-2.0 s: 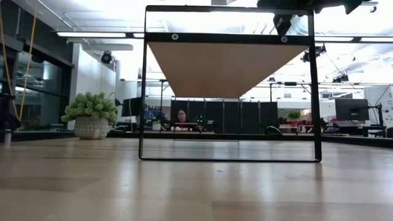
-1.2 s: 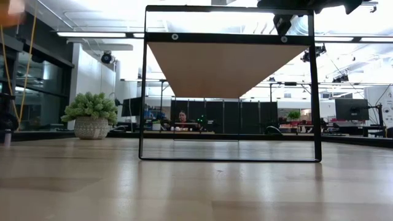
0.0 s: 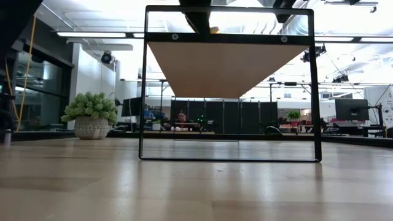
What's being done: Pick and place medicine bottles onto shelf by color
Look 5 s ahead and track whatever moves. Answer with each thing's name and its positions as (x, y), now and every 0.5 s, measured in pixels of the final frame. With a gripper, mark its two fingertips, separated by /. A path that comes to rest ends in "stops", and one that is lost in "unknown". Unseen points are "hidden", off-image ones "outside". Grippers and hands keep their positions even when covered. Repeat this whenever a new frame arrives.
robot's left gripper: (207, 47)/(207, 45) (198, 52)/(198, 50) (198, 61)/(197, 60) (199, 62)/(199, 61) (199, 61)/(199, 61) (198, 60)/(197, 62) (200, 39)/(200, 38) outside outside outside outside

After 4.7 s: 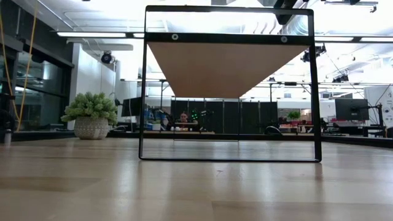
robot's left gripper: outside outside (97, 34)/(97, 34) (98, 46)/(98, 46) stops
robot's right gripper: outside outside outside outside outside (318, 23)/(318, 23) (313, 52)/(313, 52) (311, 54)/(311, 54) stops

